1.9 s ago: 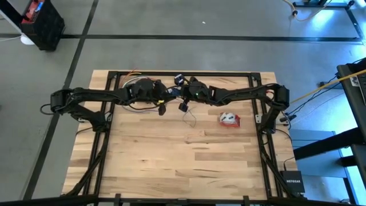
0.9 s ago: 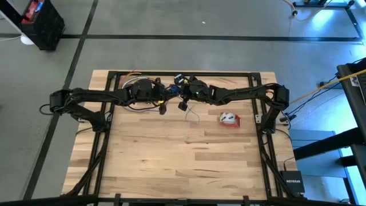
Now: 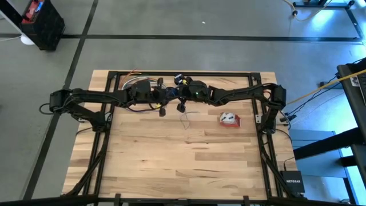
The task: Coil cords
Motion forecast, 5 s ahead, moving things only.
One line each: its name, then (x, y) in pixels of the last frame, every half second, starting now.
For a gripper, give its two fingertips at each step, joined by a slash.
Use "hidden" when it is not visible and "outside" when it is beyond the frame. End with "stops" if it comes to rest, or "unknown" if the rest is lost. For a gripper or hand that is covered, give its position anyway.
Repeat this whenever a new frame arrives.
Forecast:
thin tan wire: (185, 117) (184, 116) (184, 116) (185, 117) (185, 117) (185, 117) (185, 116) (185, 116) (182, 112) (179, 111) (178, 111)
robot's left gripper: (178, 95)/(178, 96) (177, 97)/(177, 103) (169, 95)/(170, 102) (165, 96)/(166, 102) (163, 92)/(164, 99) (166, 97)/(166, 100) (167, 98)/(167, 98) (167, 96)/(167, 96) stops
robot's right gripper: (171, 94)/(171, 94) (171, 96)/(171, 96) (171, 95)/(171, 95) (171, 96)/(171, 96) (171, 96)/(171, 96) (171, 96)/(171, 96) (171, 97)/(171, 95) (174, 90)/(175, 85) (192, 74)/(193, 69) (187, 103)/(188, 97) (180, 112)/(181, 106)

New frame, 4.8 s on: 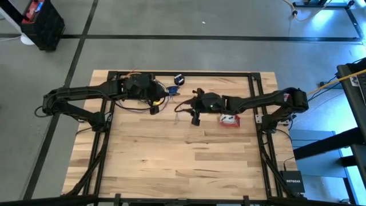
blue wire spool: (173, 90) (173, 90) (171, 93) (176, 96) (181, 95) (182, 98) (182, 100) (183, 101) (184, 96) (186, 91) (186, 86)
thin tan wire: (178, 111) (178, 111) (183, 108) (189, 109) (190, 108) (190, 110) (190, 112) (190, 113) (193, 114) (196, 115) (198, 115)
robot's left gripper: (168, 94)/(168, 94) (168, 94)/(168, 95) (166, 96)/(166, 96) (171, 98)/(171, 98) (176, 97)/(176, 97) (177, 98)/(177, 98) (178, 104)/(178, 104) (178, 104)/(178, 104) (178, 101)/(178, 102) (178, 95)/(179, 100) (193, 99)/(194, 104)
robot's right gripper: (183, 109)/(184, 104) (178, 108)/(179, 104) (188, 95)/(188, 94) (193, 97)/(193, 97) (180, 105)/(181, 102) (193, 107)/(194, 100) (189, 105)/(191, 98) (188, 103)/(189, 99) (187, 99)/(188, 99) (193, 86)/(193, 86) (193, 87)/(193, 87)

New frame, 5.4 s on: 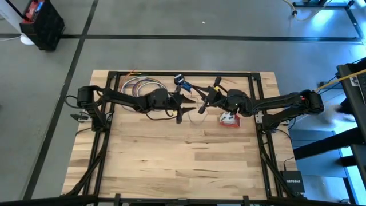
thin tan wire: (197, 113) (194, 112) (191, 111) (188, 109) (185, 110) (183, 111) (182, 112) (182, 112) (182, 112) (177, 102) (173, 92)
robot's left gripper: (196, 103)/(196, 108) (194, 95)/(196, 100) (195, 94)/(195, 94) (188, 84)/(188, 85) (176, 82)/(176, 83) (178, 84)/(179, 85) (178, 92)/(179, 93) (178, 95)/(179, 100) (179, 92)/(181, 96) (177, 87)/(177, 87) (172, 83)/(172, 83)

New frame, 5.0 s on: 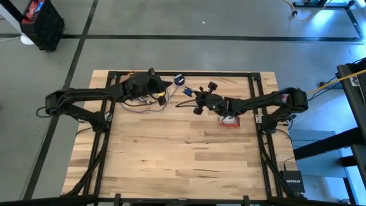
thin tan wire: (173, 92) (180, 96) (184, 104) (185, 107) (192, 103) (192, 103) (192, 102) (193, 103) (189, 98) (182, 91) (177, 86)
robot's left gripper: (172, 83)/(172, 83) (186, 96)/(186, 96) (190, 101)/(190, 101) (187, 95)/(187, 96) (186, 94)/(187, 98) (190, 102)/(190, 107) (190, 100)/(191, 104) (193, 99)/(194, 103) (192, 96)/(192, 96) (180, 85)/(180, 85) (170, 77)/(170, 77)
robot's right gripper: (195, 92)/(195, 92) (191, 89)/(191, 89) (188, 87)/(188, 87) (194, 88)/(194, 88) (194, 88)/(194, 88) (194, 88)/(194, 88) (194, 88)/(194, 88) (194, 88)/(194, 88) (194, 88)/(194, 88) (197, 91)/(197, 91) (196, 92)/(197, 92)

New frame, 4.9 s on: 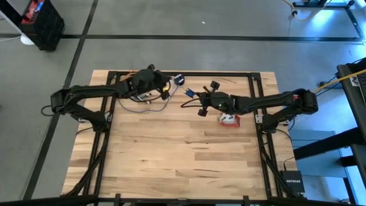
blue wire spool: (190, 93) (189, 90) (186, 89) (183, 89) (183, 87) hidden hidden hidden (182, 88) stops
thin tan wire: (176, 86) (179, 89) (183, 94) (183, 95) (182, 95) (182, 95) (181, 95) (176, 96) stops
robot's left gripper: (171, 77)/(171, 77) (177, 86)/(177, 86) (190, 94)/(190, 94) (190, 97)/(191, 100) (188, 98)/(189, 103) (190, 83)/(192, 89) (188, 81)/(190, 87) (181, 84)/(182, 91) (173, 99)/(174, 105) (178, 103)/(180, 107) (178, 105)/(179, 109)
robot's right gripper: (197, 94)/(197, 94) (195, 89)/(195, 89) (192, 90)/(192, 90) (189, 89)/(189, 89) stops

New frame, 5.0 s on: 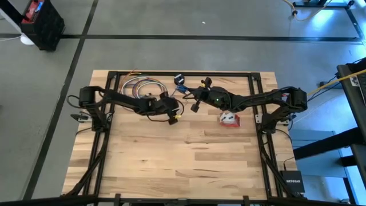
blue wire spool: (182, 89) (182, 89) (182, 89) (182, 92) (177, 90) (171, 87) (170, 88) (172, 89) (177, 92) hidden hidden
thin tan wire: (174, 97) (174, 97) (173, 95) (168, 86) (166, 88) (171, 94) (175, 96) (170, 94) (172, 93) (179, 91) (186, 89)
robot's left gripper: (178, 105)/(179, 109) (181, 107)/(182, 112) (177, 105)/(177, 106) (160, 84)/(161, 84) (166, 81)/(166, 81) (176, 95)/(176, 95) (179, 102)/(180, 102) (173, 95)/(173, 96) (169, 96)/(169, 96) (163, 94)/(164, 99) (164, 94)/(165, 99)
robot's right gripper: (188, 89)/(188, 89) (188, 89)/(188, 89) (189, 89)/(189, 89) (189, 92)/(189, 92) (182, 92)/(182, 92) (177, 88)/(177, 88) (176, 86)/(176, 86) (177, 89)/(177, 89) (184, 92)/(184, 92) (198, 90)/(198, 90) (203, 95)/(203, 95)

